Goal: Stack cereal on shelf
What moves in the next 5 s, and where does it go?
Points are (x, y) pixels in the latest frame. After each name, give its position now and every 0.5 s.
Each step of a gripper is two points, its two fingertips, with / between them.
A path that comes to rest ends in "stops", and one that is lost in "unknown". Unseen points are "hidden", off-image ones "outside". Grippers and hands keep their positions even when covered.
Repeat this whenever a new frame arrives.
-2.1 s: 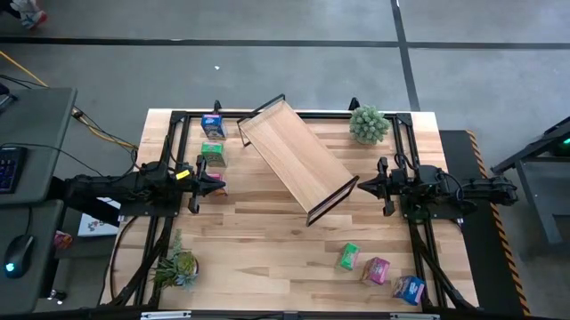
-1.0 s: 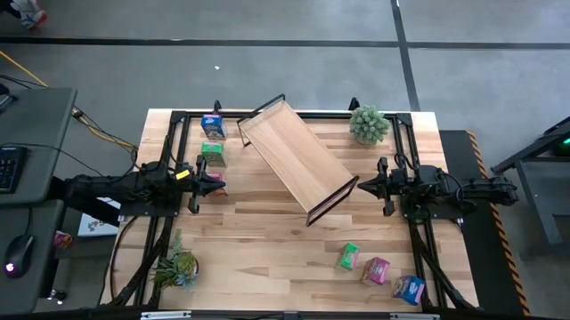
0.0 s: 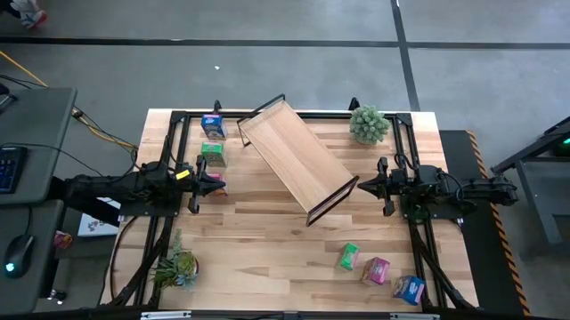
robot's right gripper: (357, 186)/(357, 186) (357, 186)/(357, 186) (357, 186)/(357, 186) (357, 186)/(357, 186) (357, 186)/(357, 186) (357, 186)/(357, 186) (357, 186)/(357, 186) (380, 175)/(380, 175) (374, 206)/(374, 206) (343, 224)/(341, 213) (354, 260)/(350, 242)

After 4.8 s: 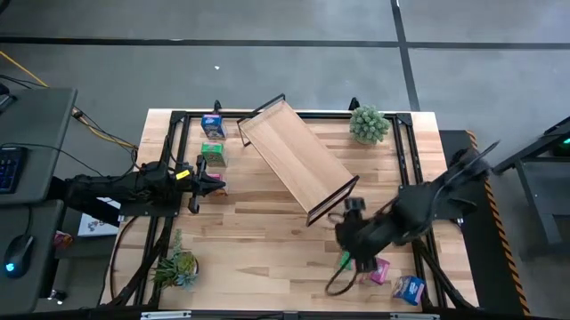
green cereal box: (349, 257) hidden (349, 257) (349, 257) (349, 257) (349, 257) hidden hidden hidden (296, 229) (308, 172)
robot's right gripper: (344, 250)/(340, 232) (359, 267)/(353, 250) (360, 267)/(354, 250) (356, 264)/(347, 244) (354, 265)/(349, 242) (360, 268)/(349, 247) (358, 265)/(345, 246) (357, 264)/(344, 246) (352, 259)/(346, 251) (314, 251)/(312, 242) (314, 176)/(319, 169)

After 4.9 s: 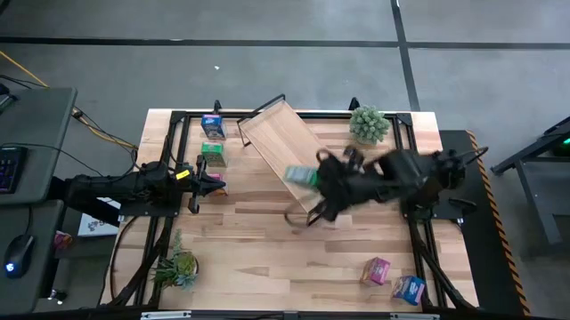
green cereal box: (303, 176) (327, 156) (351, 166) (344, 169) (339, 171) (338, 170) (336, 166) stops
robot's right gripper: (316, 182)/(320, 175) (333, 160)/(338, 155) (357, 167)/(363, 164) (346, 174)/(353, 172) (344, 174)/(350, 172) (344, 174)/(350, 171) (341, 173)/(352, 167) (338, 174)/(351, 165) (338, 185)/(349, 176) (353, 170)/(365, 159) (361, 139)/(362, 138)

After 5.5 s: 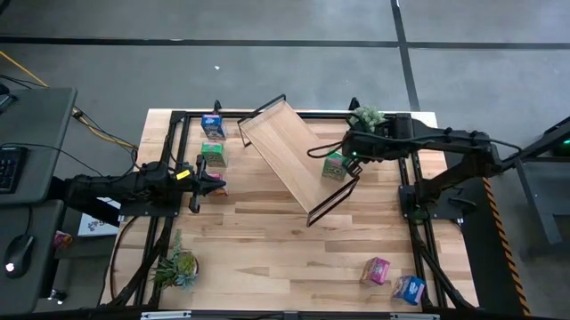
robot's left gripper: (226, 184)/(226, 184) (226, 184)/(226, 184) (226, 184)/(226, 184) (226, 184)/(226, 184) (223, 179)/(223, 179) (217, 137)/(221, 144) (216, 143)/(221, 157) (213, 138)/(213, 154) (212, 137)/(211, 152) (212, 143)/(212, 157) (209, 149)/(209, 155)
robot's right gripper: (358, 149)/(358, 149) (349, 157)/(349, 157) (352, 162)/(352, 162) (369, 150)/(369, 150) (356, 158)/(356, 158) (358, 151)/(358, 151) (356, 153)/(356, 153) (351, 156)/(351, 156) stops

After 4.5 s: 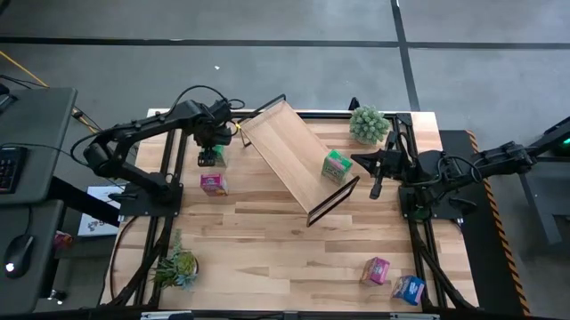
green cereal box: (214, 155) (212, 155) (234, 147) (281, 174) (305, 185) (311, 184) (309, 180) (309, 176) stops
robot's left gripper: (212, 143)/(212, 157) (209, 149)/(209, 155) (221, 136)/(221, 141) (272, 164)/(270, 170) (299, 173)/(295, 178) (306, 170)/(299, 178) (311, 165)/(303, 176) (312, 167)/(304, 178) (309, 155)/(301, 167) (285, 141)/(286, 142) (288, 155)/(288, 155)

